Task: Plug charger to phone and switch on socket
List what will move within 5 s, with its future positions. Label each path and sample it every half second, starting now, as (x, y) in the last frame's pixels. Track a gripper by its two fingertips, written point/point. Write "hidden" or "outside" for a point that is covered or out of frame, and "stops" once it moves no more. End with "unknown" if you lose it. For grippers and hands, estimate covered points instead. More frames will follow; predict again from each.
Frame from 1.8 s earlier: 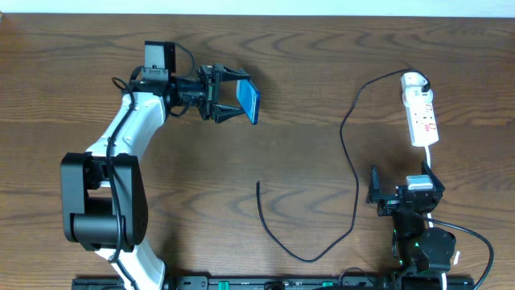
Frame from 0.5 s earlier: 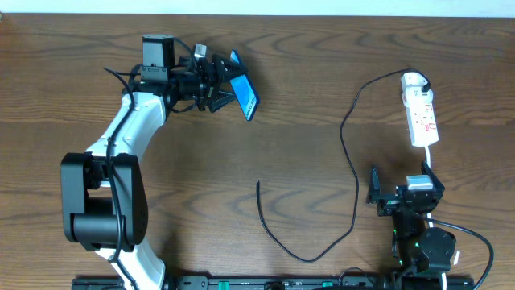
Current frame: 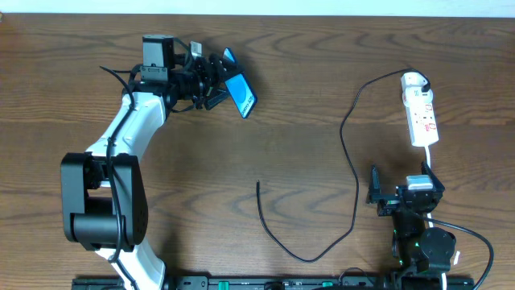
robot's left gripper: (230, 87)/(240, 69) (227, 86)/(236, 65) (229, 80)/(236, 58) stops
robot's right gripper: (374, 166)/(420, 163) (374, 166)/(420, 163) (374, 166)/(420, 162) (359, 168)/(403, 156) (348, 155)/(388, 134) (323, 124)/(351, 100) (296, 125)/(321, 102) (300, 106)/(326, 96) (273, 100)/(300, 90) (250, 102)/(275, 87) (239, 106)/(265, 88)

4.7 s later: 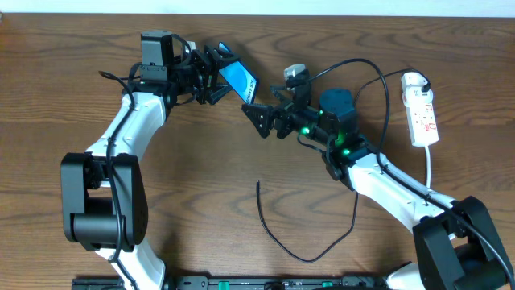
blue Galaxy phone: (237, 75) (237, 75) (237, 75) (239, 75) (241, 75) (241, 75) (243, 75) (249, 77) stops
robot's left gripper: (230, 81)/(237, 58) (230, 81)/(237, 58) (230, 81)/(237, 58) (230, 81)/(237, 58) (233, 82)/(240, 59) (233, 82)/(240, 59) (233, 81)/(240, 58) (240, 83)/(248, 61) (241, 84)/(248, 61) (243, 85)/(250, 62) (245, 85)/(252, 62)
robot's right gripper: (244, 107)/(269, 90) (240, 105)/(266, 87) (239, 101)/(267, 87) (235, 95)/(264, 82) (238, 93)/(268, 83) (238, 92)/(268, 83) (235, 96)/(265, 85) (235, 96)/(265, 85) (238, 93)/(267, 84) stops

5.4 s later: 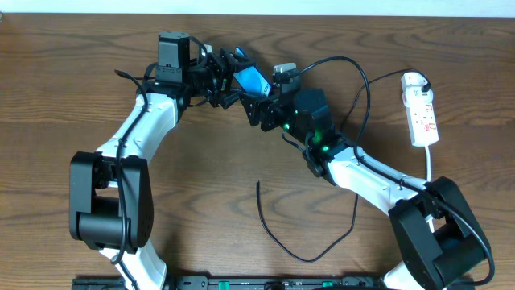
blue Galaxy phone: (252, 79) (252, 79) (252, 79) (252, 79) (252, 78) (252, 79) (252, 82) (256, 83) (270, 76) (279, 68) (271, 64)
robot's left gripper: (245, 86)/(252, 62) (245, 86)/(252, 62) (245, 86)/(252, 62) (245, 86)/(252, 62) (245, 85)/(252, 62) (244, 88)/(253, 59) (244, 92)/(254, 62) (244, 96)/(254, 67) (231, 91)/(238, 61) (233, 81)/(239, 53) (233, 72)/(239, 46)
robot's right gripper: (241, 95)/(265, 87) (242, 95)/(264, 87) (247, 93)/(259, 89) (255, 91)/(256, 90) (256, 90)/(256, 90) (255, 91)/(255, 91) (255, 92)/(255, 92) (260, 92)/(260, 92) (277, 85)/(277, 85) (283, 76)/(283, 76) (278, 73)/(278, 73)

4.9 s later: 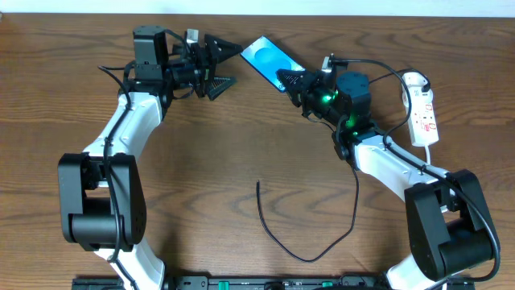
blue Galaxy phone: (273, 64) (262, 64) (253, 64) (252, 61) (251, 62) (248, 64) (245, 66) (245, 66) (245, 67) (245, 68) (223, 65)
robot's left gripper: (233, 75)/(239, 49) (233, 65)/(239, 41) (241, 68)/(246, 40) (238, 64)/(242, 38) (236, 61)/(240, 37) (236, 61)/(240, 37) (237, 56)/(239, 42) (237, 51)/(238, 47) (238, 49)/(238, 48) (237, 50)/(237, 49) (217, 46)/(217, 45)
robot's right gripper: (278, 73)/(278, 73) (272, 71)/(272, 71) (252, 72)/(252, 72) (255, 70)/(255, 70) (255, 69)/(255, 69) (247, 74)/(247, 74) (247, 74)/(247, 74) (247, 75)/(247, 75) (247, 75)/(247, 75) (249, 60)/(244, 87) (250, 61)/(245, 93)

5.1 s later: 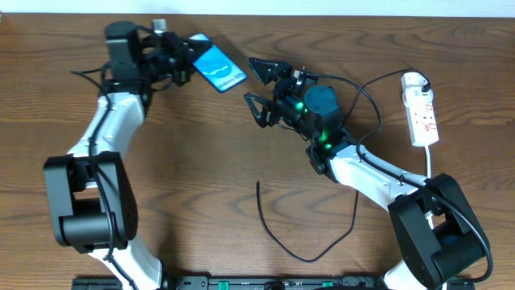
blue Galaxy phone: (216, 64) (197, 75) (186, 84) (180, 93) (174, 102) (169, 111) stops
robot's left gripper: (207, 46)/(207, 45) (194, 55)/(194, 54) (191, 64)/(191, 64) (178, 78)/(178, 78) (166, 91)/(166, 91) stops
robot's right gripper: (249, 62)/(245, 93) (243, 68)/(251, 88) (234, 76)/(250, 86) (226, 81)/(255, 85) (224, 131)/(260, 126) (240, 162)/(278, 161) (245, 171)/(283, 172) (243, 187)/(280, 186) (238, 192)/(275, 190) (238, 193)/(275, 192) (241, 196)/(278, 194)

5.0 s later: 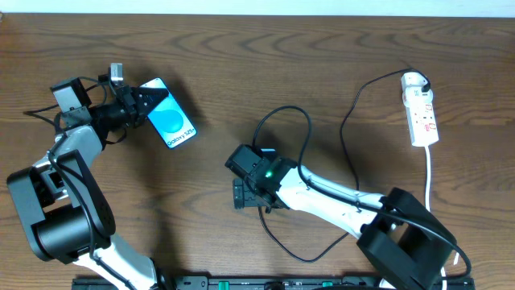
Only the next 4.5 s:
robot's right gripper: (241, 196)/(278, 194) (240, 192)/(277, 191) (237, 189)/(273, 188) (241, 189)/(273, 189) (245, 193)/(269, 192) (246, 196)/(267, 195) (247, 196)/(264, 196) (249, 192)/(265, 193) (251, 191)/(263, 192) (256, 192)/(258, 192)

